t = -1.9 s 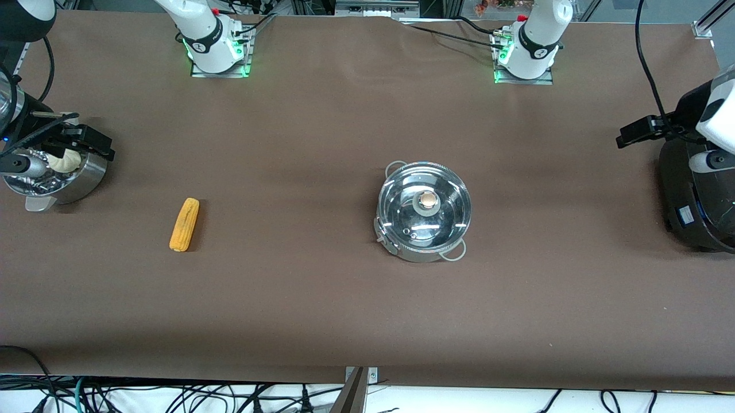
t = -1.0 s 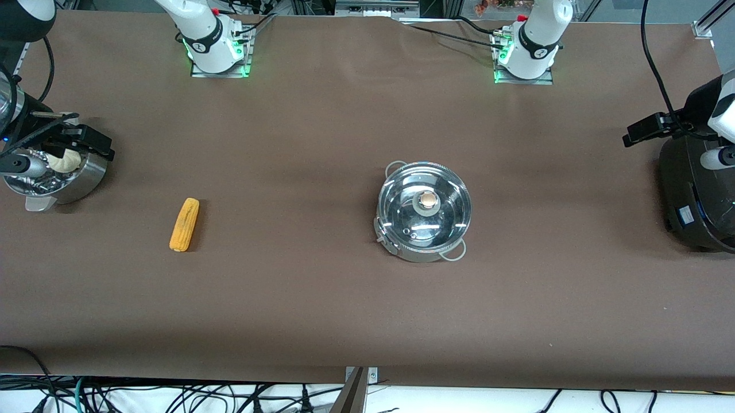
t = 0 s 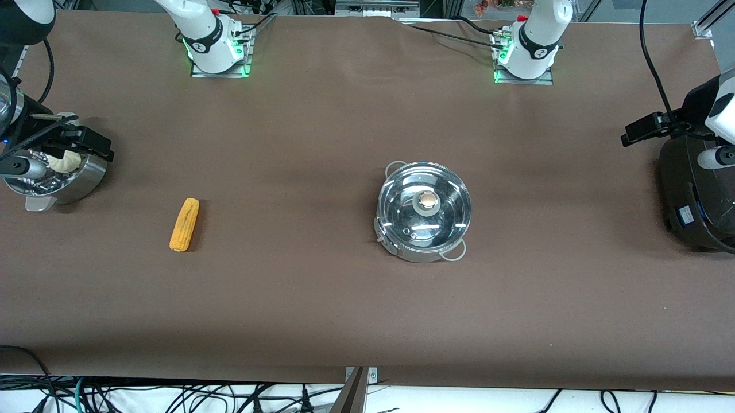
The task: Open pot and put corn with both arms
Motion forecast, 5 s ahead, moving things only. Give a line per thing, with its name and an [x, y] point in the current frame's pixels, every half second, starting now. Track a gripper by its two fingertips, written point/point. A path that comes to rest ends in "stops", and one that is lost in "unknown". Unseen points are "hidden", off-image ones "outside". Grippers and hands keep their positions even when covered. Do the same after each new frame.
robot's left gripper: [624, 141]/[669, 134] [624, 141]/[668, 134] [623, 141]/[667, 134] [624, 141]/[669, 134] [620, 149]/[663, 142] [587, 159]/[629, 154] [528, 175]/[568, 173] [458, 178]/[495, 173] [424, 191]/[459, 187] [411, 199]/[446, 197] [411, 201]/[444, 199]
robot's right gripper: [64, 154]/[109, 158] [65, 155]/[110, 158] [66, 158]/[111, 161] [92, 180]/[134, 182] [127, 214]/[165, 215] [152, 236]/[185, 237] [156, 235]/[188, 237] [166, 228]/[195, 230] [167, 226]/[196, 228] [170, 225]/[197, 227] [178, 226]/[191, 227]

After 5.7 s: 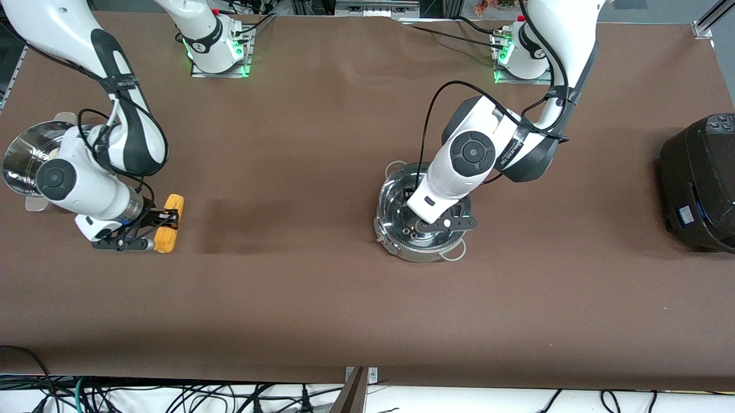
yellow corn cob: [169, 224] [145, 208] [121, 192] [132, 187] [139, 186] [198, 182] [277, 182] [372, 190] [404, 199] [411, 201] [417, 203]
glass pot lid with knob: [426, 205] [426, 205] [426, 205] [426, 205] [455, 204] [508, 211] [549, 216] [569, 217] stops
robot's left gripper: [411, 204]/[440, 203] [414, 204]/[436, 203] [414, 204]/[437, 202] [417, 203]/[435, 202] [446, 199]/[465, 198] [513, 208]/[532, 209] [554, 215]/[572, 218] [568, 213]/[584, 218] [568, 212]/[583, 216] [564, 210]/[591, 217] [576, 205]/[607, 212]
robot's right gripper: [164, 225]/[174, 225] [133, 213]/[146, 213] [112, 194]/[126, 194] [127, 190]/[141, 189] [134, 190]/[148, 189] [170, 187]/[184, 186] [274, 185]/[288, 185] [367, 194]/[380, 194] [398, 200]/[411, 199] [412, 197]/[424, 196] [417, 199]/[429, 197]

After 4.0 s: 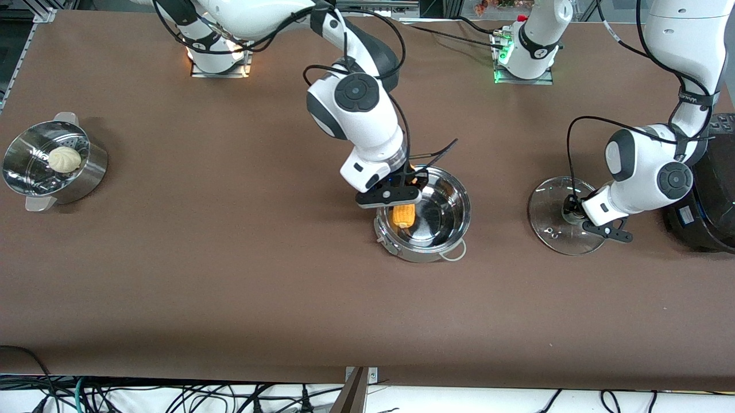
yellow corn cob: [405, 200] [411, 201] [417, 203] [422, 204] [422, 208] [428, 220] [435, 219] stops
robot's left gripper: [568, 212]/[583, 216] [564, 210]/[591, 217] [577, 205]/[608, 212] [615, 180]/[654, 187] [629, 139]/[672, 143] [639, 121]/[690, 120] [644, 123]/[692, 121] [637, 121]/[684, 120] stops
robot's right gripper: [399, 200]/[412, 199] [412, 198]/[424, 196] [417, 199]/[429, 198] [416, 205]/[427, 203] [409, 204]/[434, 201] [395, 203]/[428, 199] [317, 203]/[358, 199] [183, 195]/[229, 197] [53, 180]/[97, 195] [46, 142]/[87, 157] [46, 129]/[90, 136]

